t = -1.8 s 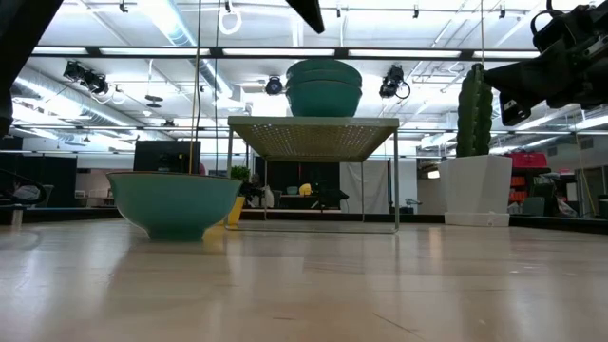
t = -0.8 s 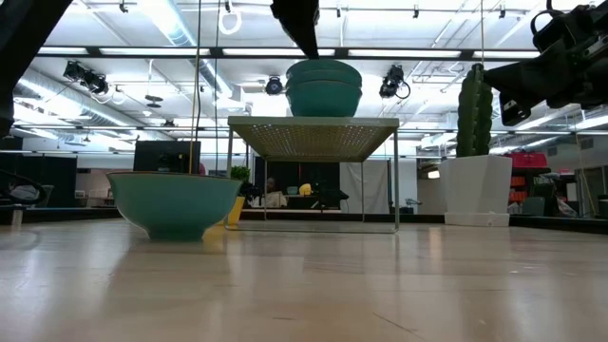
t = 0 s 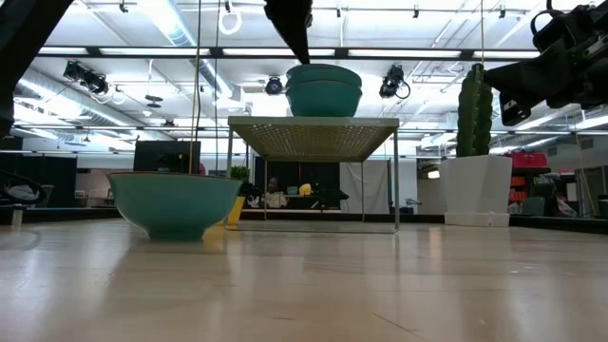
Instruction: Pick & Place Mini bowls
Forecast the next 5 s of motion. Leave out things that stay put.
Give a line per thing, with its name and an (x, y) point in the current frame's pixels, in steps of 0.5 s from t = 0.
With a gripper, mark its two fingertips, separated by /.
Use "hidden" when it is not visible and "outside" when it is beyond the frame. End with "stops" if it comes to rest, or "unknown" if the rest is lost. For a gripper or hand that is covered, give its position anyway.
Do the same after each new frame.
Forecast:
robot's left gripper: (307, 64)/(307, 64) (289, 41)/(289, 41) (275, 13)/(275, 13) (264, 23)/(264, 23) (209, 46)/(209, 46) (162, 62)/(162, 62) (162, 78)/(162, 78) (179, 117)/(179, 117) (178, 138)/(178, 138) (181, 140)/(184, 139) (174, 151)/(189, 147)

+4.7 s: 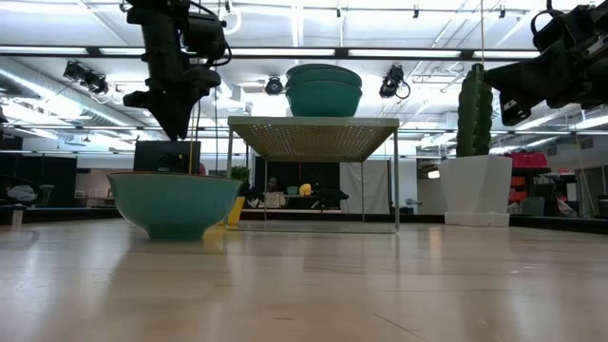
small yellow bowl: (217, 211) (217, 211) (217, 211) (217, 211) (217, 211) (216, 211) (215, 211) hidden hidden (228, 97) (257, 66)
robot's left gripper: (178, 141)/(186, 138) (173, 162)/(190, 160) (177, 185)/(195, 185) (176, 199)/(193, 199) (168, 206)/(182, 207) (175, 207)/(184, 207) (180, 206)/(181, 206) (167, 184)/(167, 184) (169, 141)/(170, 141) (205, 91)/(205, 91) (237, 66)/(237, 66)

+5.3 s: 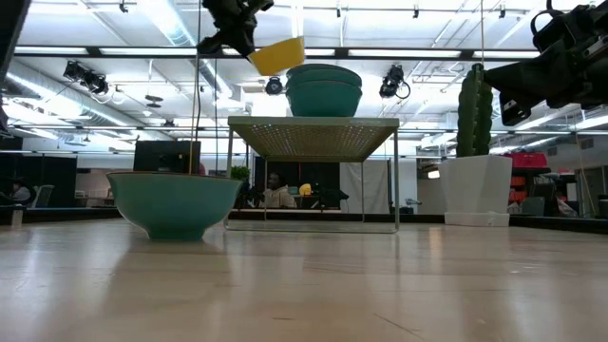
small yellow bowl: (277, 56) (301, 63) (308, 85) (313, 104) (312, 112) (312, 113) (312, 115) (313, 117) (313, 118) (313, 118) hidden
robot's left gripper: (257, 63)/(257, 63) (280, 75)/(280, 75) (289, 90)/(289, 90) (292, 109)/(293, 109) (292, 116)/(292, 116) (290, 118)/(290, 117) (290, 118)/(292, 116) (290, 119)/(294, 116) (290, 120)/(299, 112) (290, 120)/(300, 110) (288, 104)/(298, 96)

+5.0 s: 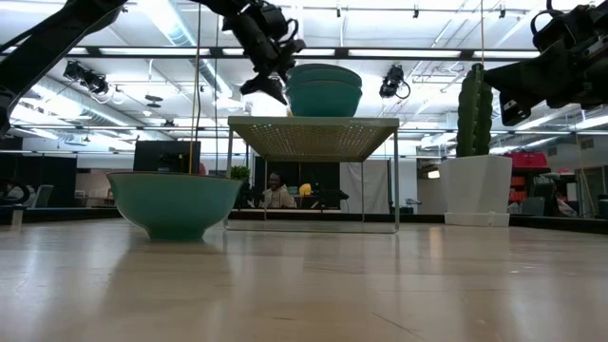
robot's left gripper: (288, 104)/(298, 96) (299, 92)/(303, 88) (304, 96)/(304, 96) (304, 109)/(304, 109) (297, 115)/(297, 115) (294, 104)/(294, 104) (281, 68)/(281, 68) (281, 52)/(281, 52) (289, 40)/(289, 40) outside outside

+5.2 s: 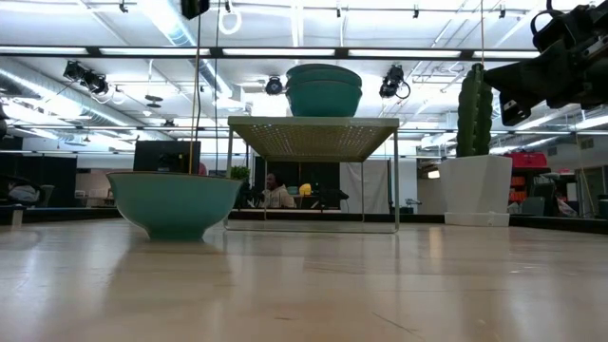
robot's left gripper: outside (206, 8)/(206, 8) (179, 37)/(179, 37) (162, 71)/(162, 71) (147, 97)/(147, 97) (130, 116)/(130, 116) (98, 133)/(101, 132) (109, 119)/(106, 112) (129, 114)/(99, 103) (138, 126)/(86, 119) (143, 174)/(93, 173)

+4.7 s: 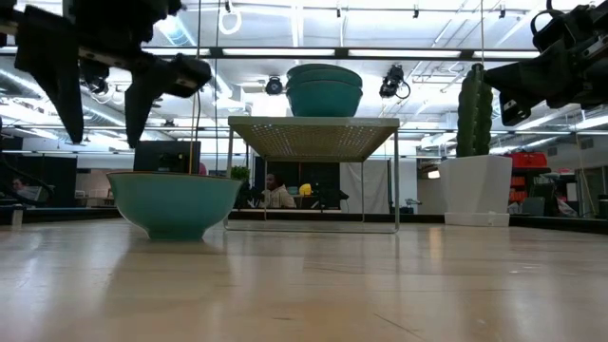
teal bowl: (175, 203) (175, 203) (175, 203) (175, 203) (177, 201) (181, 198) (185, 195) (219, 130) (261, 49) (289, 19) (304, 10)
robot's left gripper: (134, 145)/(81, 139) (146, 183)/(98, 184) (143, 182)/(91, 183) (129, 182)/(99, 182) (129, 188)/(111, 188) (123, 187)/(116, 187) (124, 168)/(121, 168) (169, 94)/(167, 94) (220, 5)/(218, 5) outside outside

